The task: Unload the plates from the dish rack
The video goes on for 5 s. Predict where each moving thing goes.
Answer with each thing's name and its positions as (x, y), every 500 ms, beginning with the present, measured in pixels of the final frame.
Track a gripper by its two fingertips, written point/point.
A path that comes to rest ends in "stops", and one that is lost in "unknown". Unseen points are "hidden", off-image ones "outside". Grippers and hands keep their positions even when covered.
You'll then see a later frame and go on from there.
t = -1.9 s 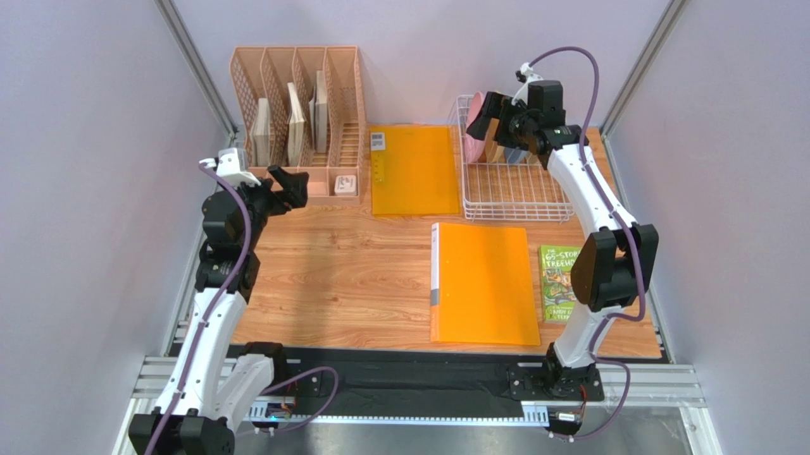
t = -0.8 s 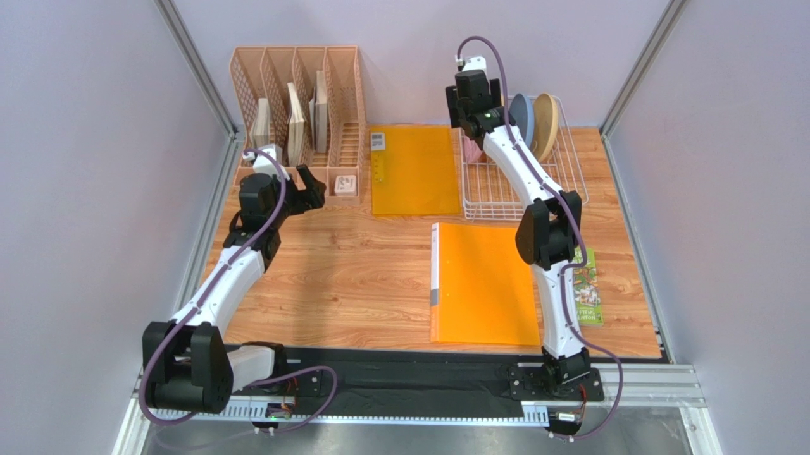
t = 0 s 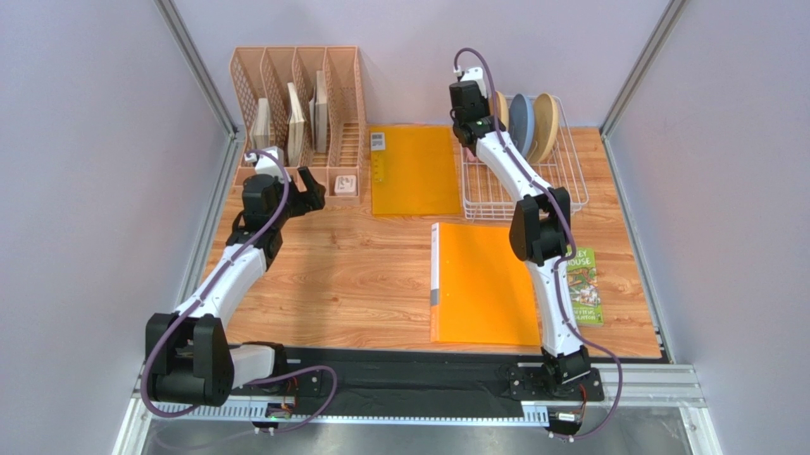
pink plate: (475, 128) (475, 117) (459, 136) (425, 169) (396, 193) (380, 211) (342, 241) (339, 254) stops
robot's left gripper: (294, 194)/(323, 188) (295, 195)/(324, 188) (308, 192)/(336, 188) (338, 190)/(361, 187) (347, 193)/(364, 190) (347, 205)/(347, 205) (307, 248)/(307, 248) (306, 261)/(306, 261) (296, 279)/(314, 266) (293, 259)/(318, 244) (314, 223)/(339, 211)
robot's right gripper: (484, 121)/(487, 121) (484, 118)/(488, 118) (503, 107)/(506, 107) (454, 181)/(457, 181) (423, 189)/(425, 189) (411, 190)/(435, 187) (462, 165)/(497, 164) (488, 152)/(522, 153) (493, 128)/(524, 128) (509, 124)/(510, 124) (507, 121)/(508, 121)

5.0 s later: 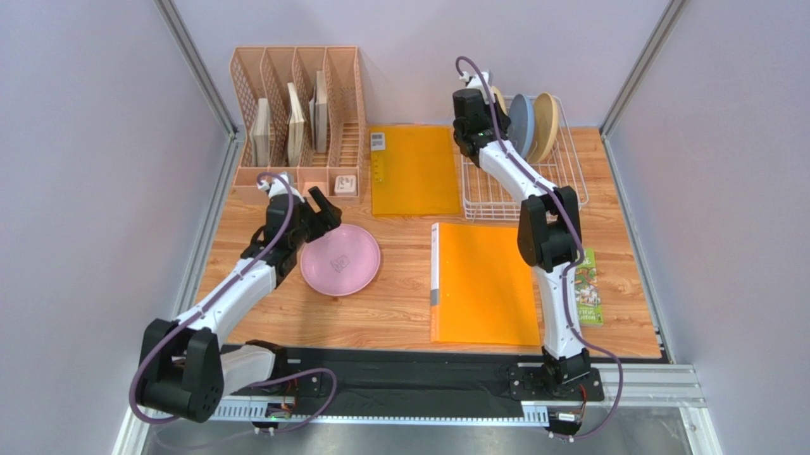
yellow plate: (496, 123) (505, 109) (460, 148) (426, 169) (399, 196) (367, 225) (344, 242) (348, 257) stops
robot's left gripper: (314, 223)/(339, 211) (334, 208)/(358, 198) (362, 194)/(385, 191) (369, 191)/(390, 189) (371, 197)/(371, 197) (325, 228)/(325, 228) (310, 261)/(310, 261) (299, 270)/(320, 259) (314, 248)/(341, 241) (357, 196)/(382, 199) (388, 173)/(410, 176)
robot's right gripper: (507, 121)/(508, 121) (525, 111)/(526, 111) (487, 162)/(488, 162) (447, 180)/(448, 180) (430, 180)/(453, 182) (453, 169)/(483, 170) (473, 166)/(505, 167) (494, 149)/(528, 152) (511, 128)/(540, 129) (526, 124)/(530, 124) (537, 128)/(538, 128)

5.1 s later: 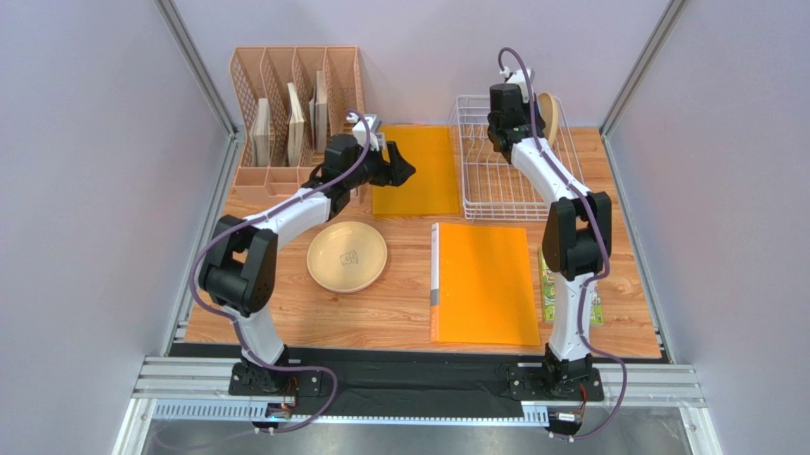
blue plate: (520, 123) (514, 105) (470, 165) (460, 162) (440, 173) (401, 206) (360, 244) (340, 242) (347, 252) stops
robot's left gripper: (394, 166)/(415, 169) (415, 154)/(433, 156) (421, 146)/(437, 148) (417, 159)/(431, 160) (419, 166)/(419, 166) (360, 192)/(360, 192) (325, 243)/(325, 243) (302, 248)/(302, 248) (293, 262)/(316, 251) (306, 237)/(336, 229) (333, 209)/(362, 208)
robot's right gripper: (541, 124)/(542, 124) (548, 112)/(549, 112) (505, 170)/(506, 170) (492, 172)/(493, 172) (476, 168)/(496, 177) (522, 145)/(554, 157) (534, 136)/(568, 147) (530, 143)/(563, 152) (537, 123)/(570, 132) (542, 114)/(571, 119) (559, 126)/(559, 126)

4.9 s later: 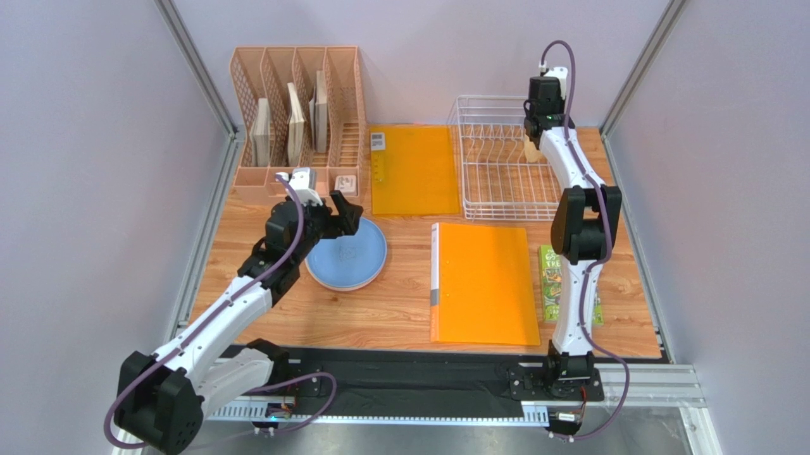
yellow plate: (540, 128) (540, 124) (542, 91) (490, 148) (458, 173) (444, 173) (396, 185) (357, 217) (344, 244) (346, 250) (346, 250)
robot's left gripper: (332, 208)/(361, 207) (337, 212)/(365, 211) (349, 183)/(378, 183) (392, 158)/(415, 159) (401, 158)/(422, 158) (414, 165)/(414, 165) (375, 188)/(375, 188) (314, 238)/(314, 238) (308, 248)/(310, 248) (295, 249)/(326, 238) (293, 198)/(329, 195)
robot's right gripper: (553, 124)/(557, 124) (558, 125)/(558, 125) (577, 95)/(578, 96) (527, 151)/(528, 151) (492, 180)/(493, 180) (479, 179)/(480, 179) (471, 171)/(497, 179) (479, 167)/(507, 174) (479, 169)/(507, 176) (487, 169)/(516, 175) (499, 172)/(532, 176)

